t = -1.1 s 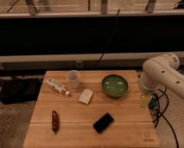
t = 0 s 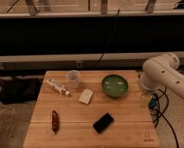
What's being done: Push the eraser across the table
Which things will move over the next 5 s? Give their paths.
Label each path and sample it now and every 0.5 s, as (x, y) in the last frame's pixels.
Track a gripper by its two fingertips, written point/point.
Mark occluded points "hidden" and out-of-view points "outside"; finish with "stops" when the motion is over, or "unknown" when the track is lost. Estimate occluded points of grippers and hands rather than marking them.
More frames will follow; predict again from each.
robot's right gripper: (142, 107)/(137, 86) (141, 109)/(135, 88) (134, 116)/(127, 95) (128, 122)/(121, 101) (125, 124)/(118, 104) (124, 126)/(117, 105) (123, 127)/(116, 106) (122, 127)/(116, 110) (120, 126)/(116, 113) (116, 122)/(115, 120) (111, 123)/(111, 121)

